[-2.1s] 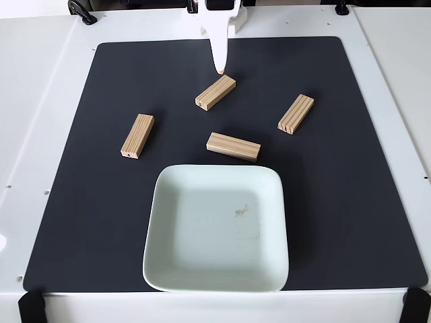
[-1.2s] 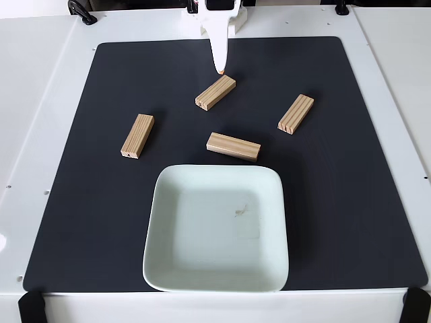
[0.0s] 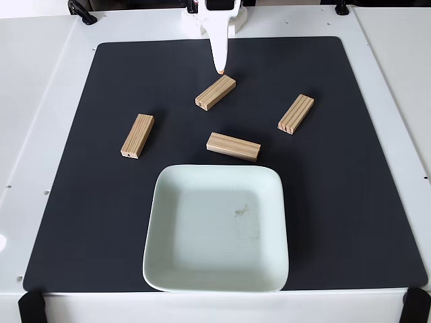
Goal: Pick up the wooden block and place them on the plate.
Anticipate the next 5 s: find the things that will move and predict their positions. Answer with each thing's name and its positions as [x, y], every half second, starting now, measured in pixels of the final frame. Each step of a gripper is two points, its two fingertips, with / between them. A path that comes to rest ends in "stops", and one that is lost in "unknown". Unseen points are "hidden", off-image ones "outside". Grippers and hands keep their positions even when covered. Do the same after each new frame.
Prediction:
gripper: [221, 76]/[221, 76] [221, 76]/[221, 76] [223, 62]/[223, 62] [271, 19]/[271, 19] [299, 28]/[300, 28] [291, 68]/[304, 71] [286, 87]/[316, 96] [283, 106]/[312, 116] [286, 114]/[316, 122] [286, 116]/[316, 125] [288, 115]/[297, 118]

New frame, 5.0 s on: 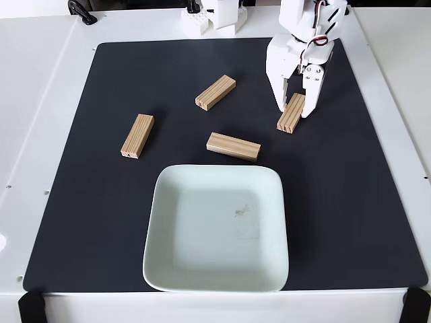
wooden block: [292, 113] [314, 86] [251, 56] [202, 161] [209, 215] [219, 225] [219, 238] [223, 252] [228, 250] stops
gripper: [288, 115]/[297, 118] [313, 89]/[325, 89] [247, 63]/[252, 62] [189, 165]/[188, 167] [216, 215]/[217, 218] [221, 224]/[222, 229] [221, 224]/[222, 229] [221, 225]/[223, 243] [218, 189]/[218, 189] [224, 94]/[224, 94] [228, 101]/[228, 101]

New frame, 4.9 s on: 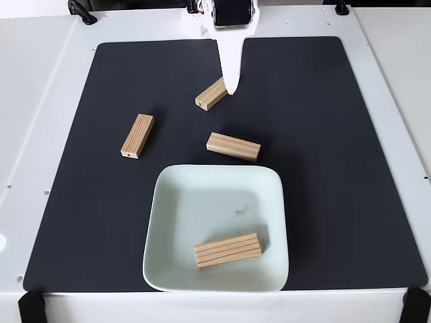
gripper: [230, 95]/[230, 95] [227, 125]/[227, 125] [223, 125]/[218, 135] [223, 125]/[216, 139] [223, 128]/[216, 143] [223, 133]/[216, 147] [223, 133]/[216, 147] [224, 140]/[215, 155] stops

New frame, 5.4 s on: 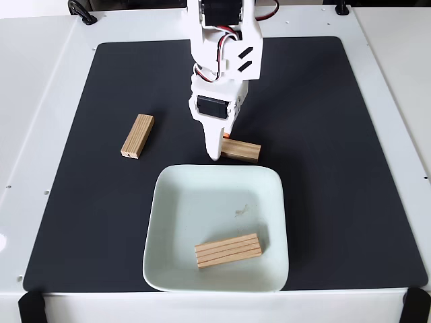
wooden block: [234, 149] [234, 149] [234, 149] [234, 149] [235, 148] [242, 135] [276, 75] [263, 62] [243, 117] [223, 171] [218, 198]
gripper: [226, 142]/[218, 156] [232, 141]/[225, 156] [231, 141]/[223, 156] [231, 143]/[223, 158] [231, 143]/[224, 157] [230, 142]/[227, 149] [271, 79]/[269, 83] [230, 74]/[230, 74] [204, 148]/[204, 151] [201, 188]/[200, 193] [211, 190]/[211, 195]

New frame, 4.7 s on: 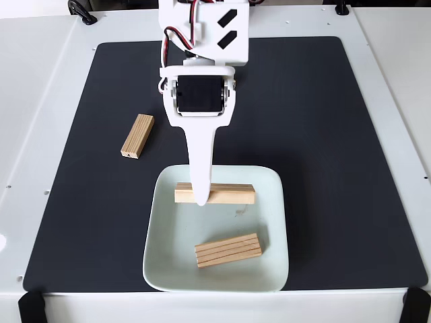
wooden block: [215, 193] [220, 201] [221, 213] [207, 239] [192, 265] [189, 271] stops
gripper: [203, 190]/[203, 195] [216, 191]/[216, 195] [209, 204]/[209, 209] [199, 205]/[197, 211] [192, 203]/[174, 227] [198, 128]/[197, 129] [213, 61]/[214, 62] [195, 74]/[195, 74] [197, 78]/[226, 89] [206, 87]/[234, 97] [207, 95]/[233, 107]

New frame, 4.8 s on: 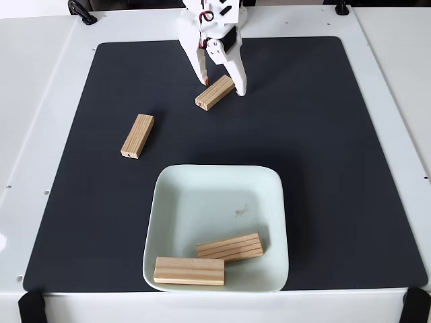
wooden block: [215, 93] [215, 93] [213, 92] [242, 59] [246, 81] [232, 138] [218, 195] [215, 213] [216, 222] [216, 227] [216, 227]
gripper: [207, 89]/[234, 101] [206, 98]/[232, 110] [207, 98]/[214, 102] [232, 84]/[240, 85] [241, 48]/[245, 45] [214, 169]/[213, 173] [213, 205]/[212, 211] [214, 204]/[212, 234] [208, 147]/[206, 159] [201, 46]/[201, 46] [168, 45]/[168, 45]

